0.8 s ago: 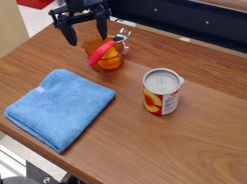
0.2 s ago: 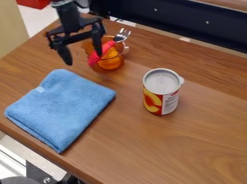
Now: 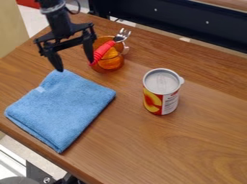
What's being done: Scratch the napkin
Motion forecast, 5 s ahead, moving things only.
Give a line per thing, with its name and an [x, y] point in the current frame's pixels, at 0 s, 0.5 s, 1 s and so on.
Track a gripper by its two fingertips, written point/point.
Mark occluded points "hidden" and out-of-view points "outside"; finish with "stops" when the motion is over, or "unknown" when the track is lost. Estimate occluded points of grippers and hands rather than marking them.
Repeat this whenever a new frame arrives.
blue folded cloth: [60, 108] [60, 108] [60, 108] [61, 109] [62, 109] [70, 118] [83, 130] [95, 135] [100, 136] stops
black robot gripper: [61, 71]/[91, 63] [57, 83]/[78, 81] [55, 93]/[70, 94] [57, 100]/[67, 101] [59, 107]/[65, 108] [68, 118]/[72, 118] [82, 129]/[86, 129] [96, 134]/[101, 134] [110, 136]/[115, 136] [111, 133]/[116, 133] [86, 114]/[93, 114]

